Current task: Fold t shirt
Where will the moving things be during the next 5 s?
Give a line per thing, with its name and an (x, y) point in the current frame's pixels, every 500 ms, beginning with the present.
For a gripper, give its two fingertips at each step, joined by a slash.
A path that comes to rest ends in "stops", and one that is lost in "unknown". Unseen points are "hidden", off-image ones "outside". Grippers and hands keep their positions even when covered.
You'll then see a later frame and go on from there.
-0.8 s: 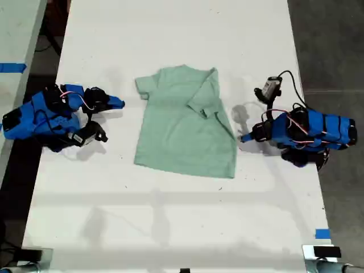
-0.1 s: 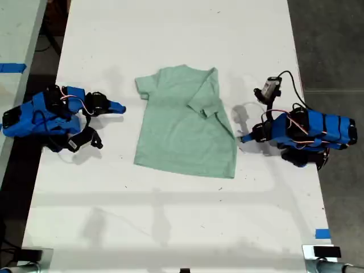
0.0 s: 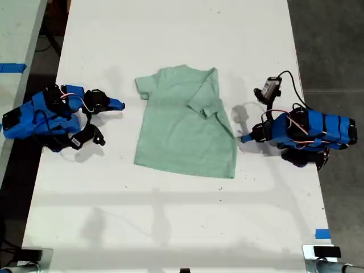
robot's left gripper: (124, 109)/(124, 109) (127, 79)/(130, 78) (137, 84)/(146, 84) (134, 85)/(136, 84) (133, 91)/(134, 90) (162, 73)/(162, 73) (181, 102)/(189, 103) (138, 73)/(138, 73) (127, 119)/(127, 119) stops

